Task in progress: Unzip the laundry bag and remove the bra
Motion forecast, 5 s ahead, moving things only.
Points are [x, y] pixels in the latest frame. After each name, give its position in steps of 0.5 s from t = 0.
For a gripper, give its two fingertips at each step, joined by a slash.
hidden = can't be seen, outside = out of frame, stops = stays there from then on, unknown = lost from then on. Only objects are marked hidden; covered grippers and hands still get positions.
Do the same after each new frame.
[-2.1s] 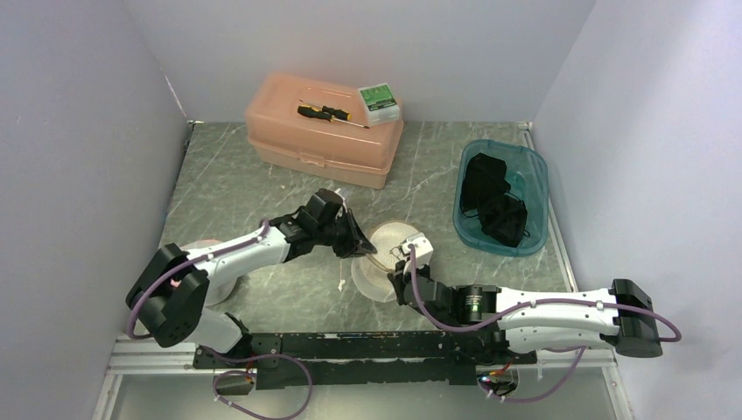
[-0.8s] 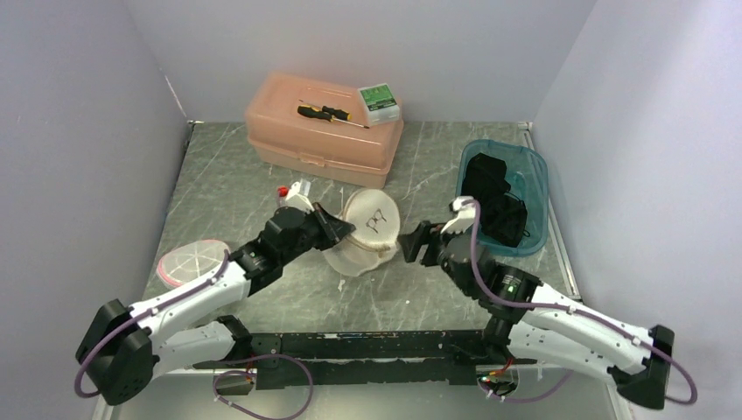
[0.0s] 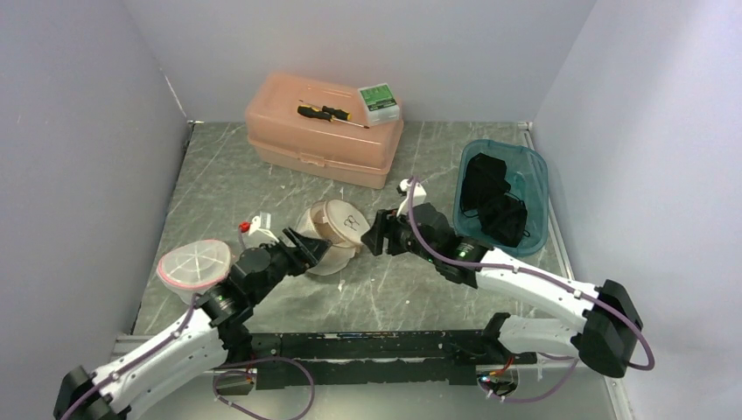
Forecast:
white round mesh laundry bag: [333, 237] [330, 238] [332, 241] [334, 244] [335, 247] [341, 244] [358, 224] [359, 246] stops
beige bra: [326, 231] [327, 229] [331, 234] [335, 239] [339, 244] [340, 242] [351, 223] [352, 249] stops
robot's left gripper: [315, 249]/[330, 241] [291, 250]/[313, 240] [288, 245]/[309, 236] [285, 248]/[308, 238] [293, 236]/[321, 227] [319, 230]/[321, 230] [325, 202]/[325, 202] [327, 237]/[327, 237] [328, 243]/[328, 243] stops
robot's right gripper: [362, 238]/[382, 233] [335, 226]/[357, 217] [323, 218]/[343, 208] [347, 218]/[347, 218] [363, 228]/[364, 227] [363, 227]/[364, 226] [388, 202]/[389, 202] [384, 243]/[404, 232] [400, 236]/[428, 231] [371, 199]/[402, 193] [373, 208]/[396, 201]

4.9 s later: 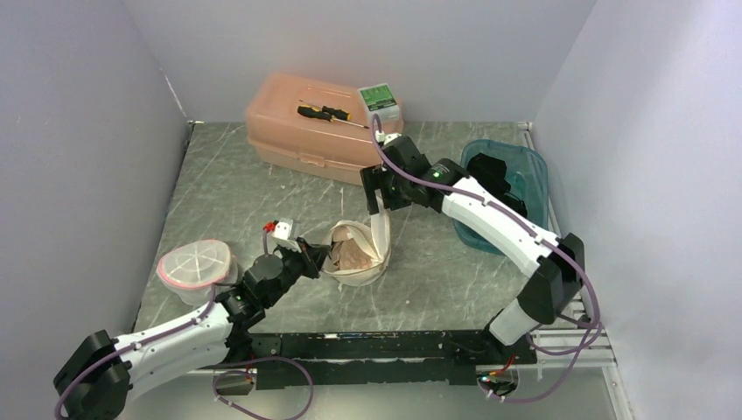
white round mesh laundry bag: [359, 248] [364, 244] [370, 231] [370, 243] [371, 246] [370, 242] [369, 221] [377, 240] [388, 242] [385, 249] [383, 248]
beige bra: [352, 252] [355, 246] [363, 236] [358, 246] [359, 248] [358, 246] [362, 229] [356, 246] stops
robot's left gripper: [329, 246]/[329, 246] [330, 240]/[330, 240] [336, 223]/[337, 223] [309, 241]/[337, 236] [315, 239]/[342, 242] [331, 233]/[331, 233] [332, 212]/[332, 212] [323, 243]/[323, 243] [334, 235]/[334, 235] [331, 245]/[331, 245] [327, 242]/[327, 242]
robot's right gripper: [370, 207]/[400, 200] [383, 205]/[383, 205] [399, 198]/[399, 198] [398, 230]/[399, 229] [400, 234]/[400, 233] [399, 227]/[400, 227] [404, 176]/[405, 176] [420, 225]/[420, 225] [429, 232]/[452, 236] [391, 229]/[415, 224] [358, 252]/[375, 244]

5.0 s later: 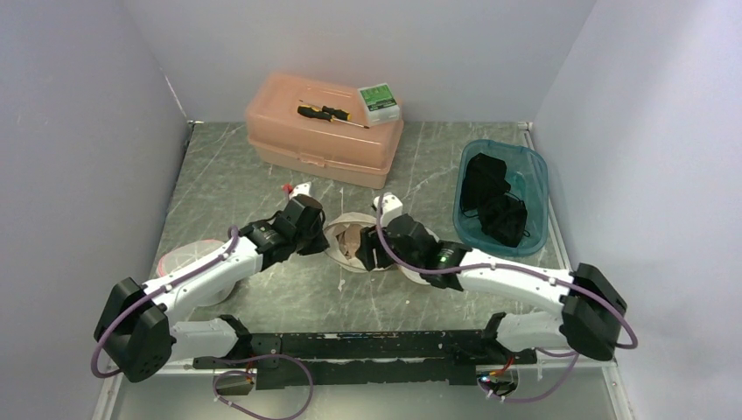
white round mesh laundry bag: [383, 248] [383, 249] [382, 249] [381, 248] [381, 249] [382, 259] stops
beige bra: [356, 241] [356, 242] [356, 243] [355, 243] [356, 245] [362, 251] stops
robot's right gripper: [357, 253]/[374, 244] [336, 249]/[357, 238] [335, 249]/[357, 238] [346, 246]/[350, 243] [351, 245]/[352, 244] [366, 246]/[367, 246] [364, 250]/[374, 245] [358, 254]/[376, 245] [347, 243]/[365, 234] [356, 260]/[373, 250] [367, 251]/[368, 250]

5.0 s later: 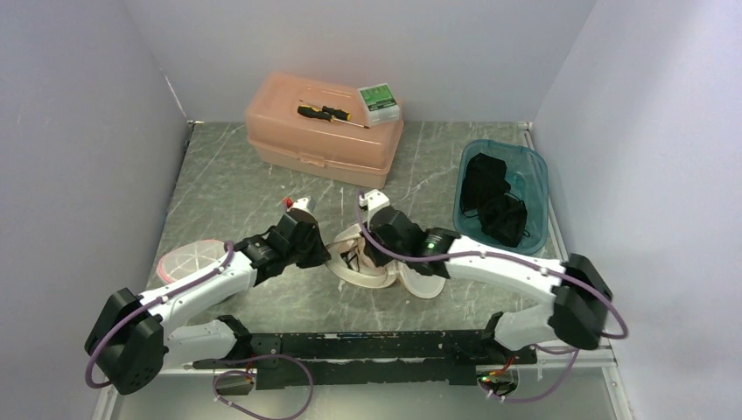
beige bra: [366, 255] [365, 263] [365, 253] [368, 239] [415, 179] [518, 159] [538, 149] [527, 148] [513, 161] [511, 167] [510, 169]
robot's left gripper: [329, 256]/[329, 256] [330, 255]/[330, 255] [335, 244]/[335, 244] [335, 244]/[335, 244] [334, 245]/[334, 245] [327, 245]/[338, 242] [315, 246]/[339, 238] [298, 257]/[323, 245] [301, 262]/[327, 250] stops
robot's right gripper: [367, 250]/[368, 250] [363, 264]/[364, 263] [364, 264]/[364, 263] [372, 248]/[373, 247] [414, 190]/[415, 189] [489, 150]/[490, 150] [519, 141]/[520, 141] [508, 141]/[509, 141] [503, 161]/[504, 162] [490, 165]/[507, 168] [490, 141]/[514, 148]

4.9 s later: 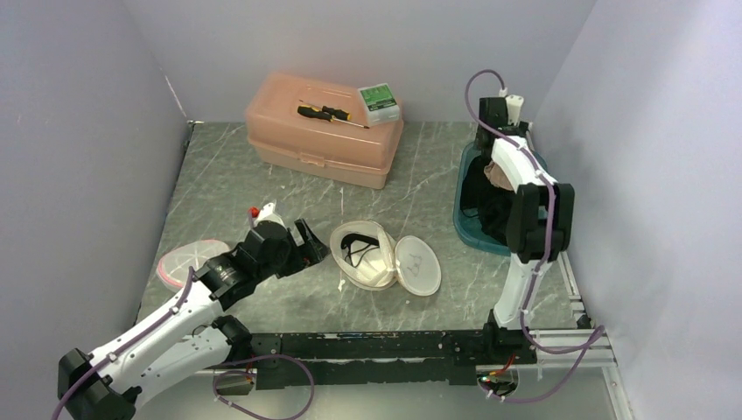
white round mesh laundry bag: [384, 258] [384, 258] [385, 258] [386, 258] [376, 249] [370, 237] [372, 251] [371, 255] stops
white bra with black straps: [365, 255] [366, 255] [366, 255] [367, 255] [369, 250] [367, 239] [367, 253] stops
robot's left gripper: [303, 261]/[328, 249] [298, 250]/[326, 241] [323, 251]/[349, 248] [334, 249]/[347, 248] [343, 245]/[343, 245] [340, 241]/[340, 241] [338, 264]/[338, 264] [341, 270]/[341, 270] [331, 278]/[331, 278] stops
robot's right gripper: [489, 147]/[513, 154] [429, 125]/[456, 128] [376, 249]/[398, 239] [386, 258]/[402, 251] [395, 242]/[395, 242] [402, 233]/[402, 233] [397, 252]/[413, 245] [356, 263]/[363, 256] [345, 275]/[358, 264] [350, 280]/[367, 265] [342, 276]/[359, 260]

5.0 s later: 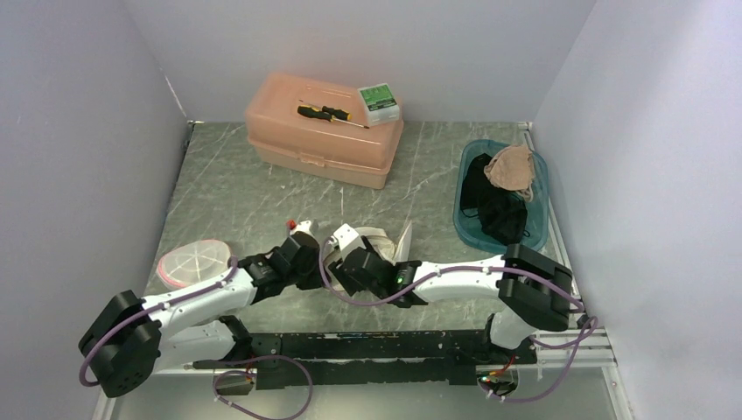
white round mesh laundry bag: [366, 258] [366, 258] [366, 258] [366, 258] [366, 259] [374, 262] [381, 267] [386, 268] [387, 267] stops
robot's left gripper: [329, 279]/[329, 279] [330, 279]/[330, 279] [330, 279]/[330, 279] [329, 281]/[329, 281] [330, 279]/[330, 279] [336, 268]/[336, 268] [336, 253]/[336, 253] [346, 249]/[346, 249] [356, 241]/[356, 241] [354, 250]/[354, 250] [350, 257]/[365, 252]
robot's right gripper: [342, 276]/[359, 260] [342, 270]/[360, 255] [335, 269]/[353, 254] [343, 270]/[359, 258] [354, 264]/[355, 263] [357, 264]/[357, 263] [365, 266]/[366, 266] [366, 271]/[366, 271] [365, 270]/[365, 270] [373, 262]/[374, 261] [375, 257]/[376, 257]

